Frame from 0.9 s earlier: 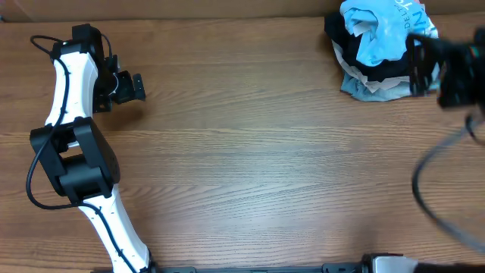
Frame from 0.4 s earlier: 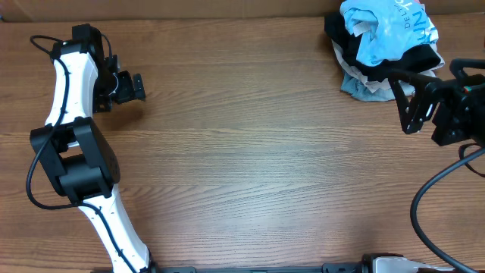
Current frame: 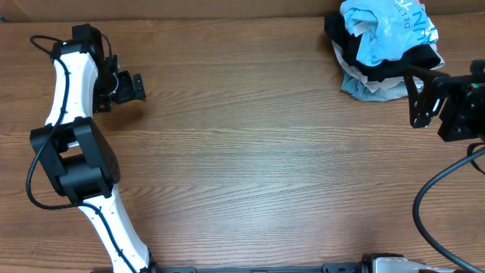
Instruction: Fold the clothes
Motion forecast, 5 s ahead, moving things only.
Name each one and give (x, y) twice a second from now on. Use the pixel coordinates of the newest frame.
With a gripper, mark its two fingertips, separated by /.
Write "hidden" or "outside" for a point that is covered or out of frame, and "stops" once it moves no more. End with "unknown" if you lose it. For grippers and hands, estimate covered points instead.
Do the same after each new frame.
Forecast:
robot's left gripper: (112, 108)/(144, 97) (112, 108)/(144, 97) (112, 108)/(144, 97) (112, 108)/(144, 97) (112, 108)/(144, 97) (112, 108)/(144, 97) (114, 93)/(148, 84) (121, 71)/(175, 78) (62, 130)/(127, 134) (112, 146)/(160, 150) (131, 157)/(172, 160)
robot's right gripper: (407, 71)/(472, 65) (388, 79)/(446, 73) (344, 150)/(385, 142) (333, 161)/(369, 153) stops

